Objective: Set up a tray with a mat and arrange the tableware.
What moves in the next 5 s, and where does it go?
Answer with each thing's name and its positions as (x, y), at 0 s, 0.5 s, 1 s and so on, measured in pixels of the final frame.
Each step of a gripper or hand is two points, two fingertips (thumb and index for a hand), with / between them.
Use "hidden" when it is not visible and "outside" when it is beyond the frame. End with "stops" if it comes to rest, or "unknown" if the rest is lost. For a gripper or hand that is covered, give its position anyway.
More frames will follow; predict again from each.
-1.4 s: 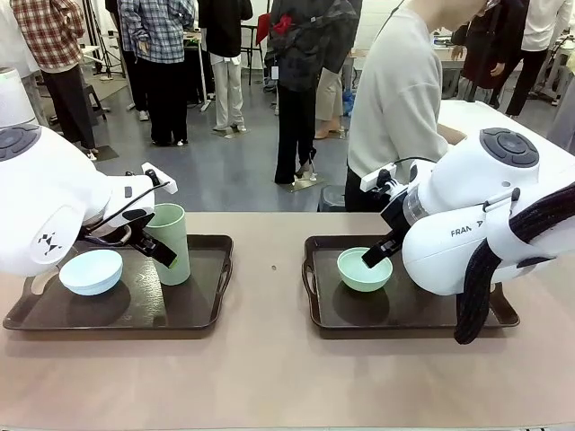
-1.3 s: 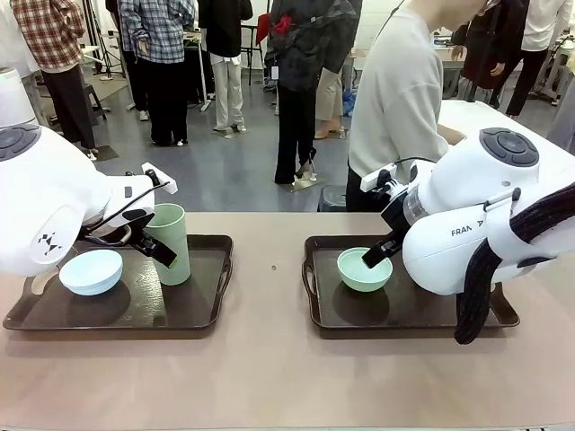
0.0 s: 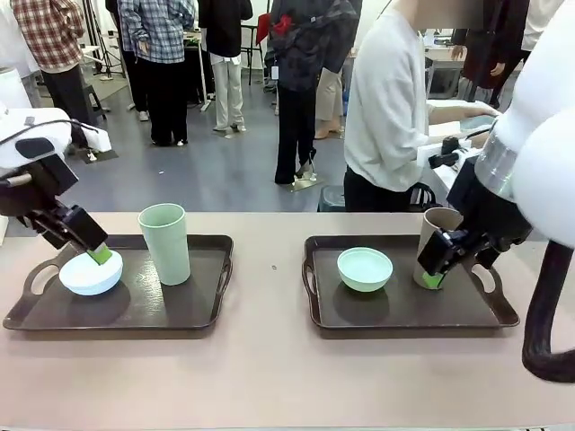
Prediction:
blue cloth mat: hidden (474, 144) (449, 156) (412, 167) (396, 178) (384, 187) (387, 191) (388, 190) (387, 189) (389, 183) (395, 179)
hand on the left: outside (463, 139)/(470, 147) (427, 149)/(434, 159) (385, 156)/(388, 165) (365, 166)/(365, 175) (350, 174)/(347, 183) (354, 176)/(348, 185) (355, 176)/(349, 184) (353, 177)/(348, 185) (353, 183)/(347, 195) (370, 171)/(367, 189)
hand on the right: (492, 112)/(500, 116) (476, 127)/(479, 130) (456, 139)/(463, 137) (425, 150)/(434, 148) (416, 162)/(427, 164) (409, 173)/(423, 178) (413, 178)/(426, 183) (414, 177)/(428, 182) (413, 172)/(427, 178) (406, 154)/(421, 162) (395, 139)/(410, 146)
robot's left gripper: (103, 258)/(66, 243) (47, 193)/(40, 206) (10, 179)/(17, 208) outside stops
robot's right gripper: (481, 265)/(431, 281) (528, 250)/(497, 228) outside/(572, 204) outside outside stops

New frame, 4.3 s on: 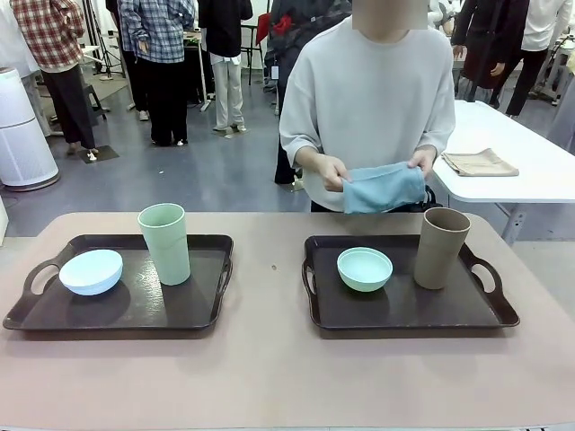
blue cloth mat: (384, 188) (397, 177) (391, 182) (386, 185) (380, 181) (372, 181) (371, 186) (377, 184) (382, 182) (388, 181) (381, 173)
hand on the left: (349, 179)/(344, 188) (358, 190)/(351, 207) (386, 143)/(392, 163) (384, 141)/(378, 160) (377, 143)/(372, 156) (378, 140)/(375, 151) (380, 140)/(376, 153) outside outside outside outside
hand on the right: (410, 165)/(423, 173) (402, 137)/(417, 145) (385, 142)/(401, 148) (382, 140)/(387, 153) (376, 139)/(385, 151) (380, 139)/(390, 151) (387, 142)/(393, 152) (402, 147)/(409, 154) (417, 152)/(426, 157) (432, 157)/(443, 160) (434, 169)/(446, 174)
robot's left gripper: outside outside outside (82, 153)/(64, 168) (173, 187)/(139, 192) (233, 190)/(190, 190) (234, 189)/(192, 189) (290, 181)/(245, 182) (319, 205)/(274, 195) (338, 212)/(295, 197) (334, 212)/(291, 196)
robot's right gripper: outside outside outside outside outside (549, 211)/(564, 215) (550, 210)/(566, 216) (538, 203)/(565, 229) (492, 202)/(510, 227) (467, 209)/(478, 230) (470, 208)/(482, 229)

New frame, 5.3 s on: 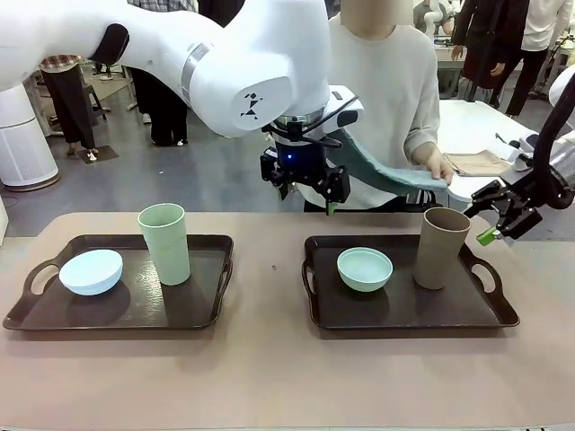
brown cup: (441, 248) (441, 248) (435, 245) (429, 244) (425, 243) (422, 241) (419, 239) (418, 238) (417, 237) stops
blue cloth mat: (377, 168) (357, 185) (366, 182) (371, 181) (374, 182) (375, 184) (374, 186) (375, 185) (377, 186) (377, 193) (374, 191)
hand on the left: outside outside (380, 120)/(377, 130) (381, 124)/(380, 133) (384, 131)/(385, 136) (383, 136)/(381, 144) (379, 139)/(376, 149) (373, 142)/(370, 151) (367, 144)/(365, 152) outside (293, 140)/(295, 148)
hand on the right: (436, 177)/(447, 182) (411, 172)/(411, 185) (391, 136)/(393, 146) (386, 125)/(389, 134) (391, 132)/(394, 141) (387, 134)/(392, 144) (379, 136)/(386, 147) (387, 138)/(391, 147) (402, 143)/(405, 150) (438, 158)/(444, 165) (448, 148)/(450, 160)
robot's left gripper: (329, 212)/(286, 198) (335, 223)/(293, 208) (343, 241)/(300, 231) (336, 240)/(295, 235) (339, 241)/(299, 240) (354, 250)/(312, 249) (359, 260)/(317, 259) (360, 267)/(319, 267) (360, 270)/(319, 270) (350, 268)/(341, 269) (348, 269)/(343, 270)
robot's right gripper: (462, 221)/(479, 242) (466, 231)/(483, 251) (444, 228)/(457, 248) (436, 234)/(450, 253) (425, 235)/(440, 255) (414, 239)/(430, 259) (409, 236)/(424, 255) (411, 236)/(426, 255) (406, 235)/(422, 254) (402, 248)/(403, 249) (400, 243)/(409, 253)

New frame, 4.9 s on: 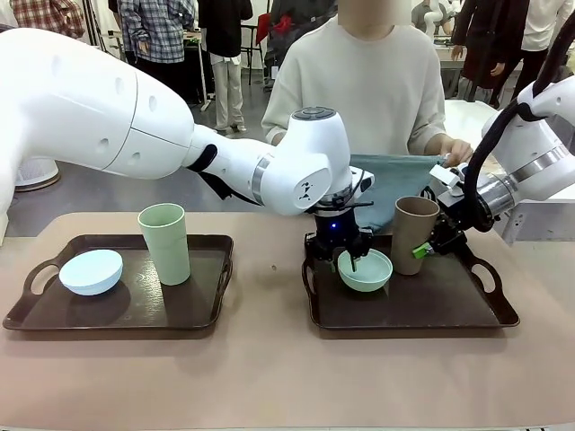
light green bowl: (365, 269) (368, 269) (366, 268) (367, 237) (369, 209) (367, 217) stops
brown cup: (414, 235) (414, 235) (418, 232) (444, 202) (469, 195) stops
blue cloth mat: (374, 195) (377, 178) (380, 149) (379, 145) (386, 138) (382, 202) (395, 233) (405, 272) (410, 298) stops
hand on the left: (292, 146)/(295, 155) (299, 113)/(294, 117) (306, 79)/(308, 88) outside outside (305, 171)/(304, 183) (308, 228)/(313, 244) (310, 272)/(314, 294) (308, 277)/(308, 299) (302, 239)/(296, 249) (308, 228)/(300, 233)
hand on the right: (444, 155)/(447, 165) (463, 120)/(459, 137) (468, 78)/(462, 91) (468, 74)/(463, 84) (485, 61)/(480, 72) outside (497, 233)/(503, 246) (505, 265)/(519, 282) (510, 290)/(530, 310) outside outside
robot's left gripper: (347, 270)/(344, 270) (344, 269)/(343, 269) (342, 268)/(340, 268) (339, 235)/(337, 235) (338, 205)/(337, 205) (336, 213)/(335, 213) stops
robot's right gripper: (400, 243)/(407, 253) (399, 239)/(413, 255) (402, 237)/(416, 253) (425, 206)/(442, 227) (447, 201)/(467, 226) stops

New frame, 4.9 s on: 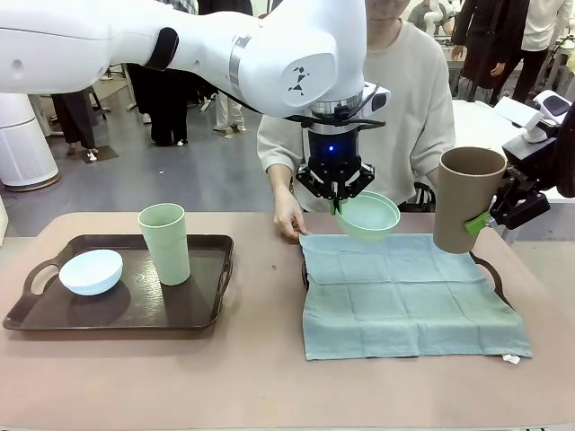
light green bowl: (367, 215) (367, 215) (367, 215) (368, 216) (370, 229) (370, 252) (366, 258) (363, 260) stops
brown cup: (467, 198) (467, 198) (467, 198) (467, 200) (465, 214) (454, 240) (448, 245) (442, 250) (438, 254) (437, 256) (443, 259)
hand on the left: (305, 233)/(297, 238) (319, 211)/(312, 215) (293, 210)/(285, 215) (299, 212)/(292, 217) (289, 213)/(283, 219) (323, 212)/(319, 219) (398, 197)/(394, 205) (460, 170)/(456, 178) (492, 159)/(491, 168) (504, 160)/(509, 169) (506, 164)/(516, 171)
hand on the right: outside (419, 211)/(427, 215) (404, 211)/(412, 217) (403, 212)/(410, 217) (397, 210)/(405, 216) (401, 193)/(410, 196) (422, 163)/(432, 163) (443, 147)/(453, 146) (456, 144)/(465, 143) (464, 148)/(471, 149) (469, 149)/(478, 150)
robot's left gripper: (338, 212)/(336, 212) (338, 212)/(336, 212) (338, 212)/(336, 212) (338, 212)/(336, 212) (341, 225)/(340, 225) (343, 253)/(341, 253) (343, 255)/(342, 255) (336, 258)/(334, 258) (337, 259)/(336, 259) (358, 261)/(326, 261) (360, 259)/(337, 259)
robot's right gripper: (445, 205)/(465, 229) (445, 205)/(465, 229) (445, 205)/(465, 229) (445, 205)/(465, 229) (443, 221)/(465, 247) (431, 246)/(452, 271) (430, 246)/(450, 271) (430, 250)/(443, 273) (421, 257)/(434, 280) (422, 257)/(436, 281) (445, 260)/(457, 278)

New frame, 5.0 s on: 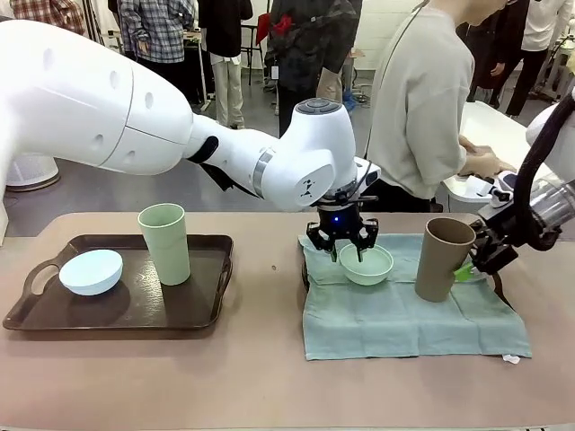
beige folded cloth mat: (481, 161) (472, 142) (464, 143) (456, 146) (421, 150) (368, 150) (303, 146) (246, 145) (201, 151) (169, 160) (145, 171)
hand on the left: (506, 164)/(516, 171) (497, 142)/(503, 153) (472, 140)/(477, 150) (448, 139)/(449, 149) (404, 139)/(399, 150) (349, 137)/(340, 146) (288, 130)/(279, 135) (237, 126)/(231, 128) (195, 131)/(190, 134) (158, 138)/(153, 141) (124, 155)/(116, 156)
hand on the right: (469, 149)/(478, 150) (469, 124)/(480, 127) (461, 125)/(471, 127) (456, 129)/(466, 132) (434, 139)/(443, 141) (387, 140)/(397, 144) (324, 139)/(331, 147) (265, 142)/(266, 151) (214, 151)/(213, 161) (183, 158)/(184, 169) (171, 164)/(173, 175)
robot's left gripper: (360, 259)/(337, 259) (366, 247)/(325, 246) (335, 230)/(290, 222) (260, 190)/(210, 177) (276, 204)/(227, 191) (276, 199)/(228, 187) (266, 187)/(217, 175) (173, 196)/(126, 198) (92, 224)/(44, 238) outside outside
robot's right gripper: (445, 260)/(457, 278) (473, 255)/(481, 269) (515, 222)/(503, 234) (543, 195)/(510, 212) (547, 199)/(515, 215) (545, 199)/(514, 215) (564, 196)/(529, 209) outside/(563, 200) outside outside outside

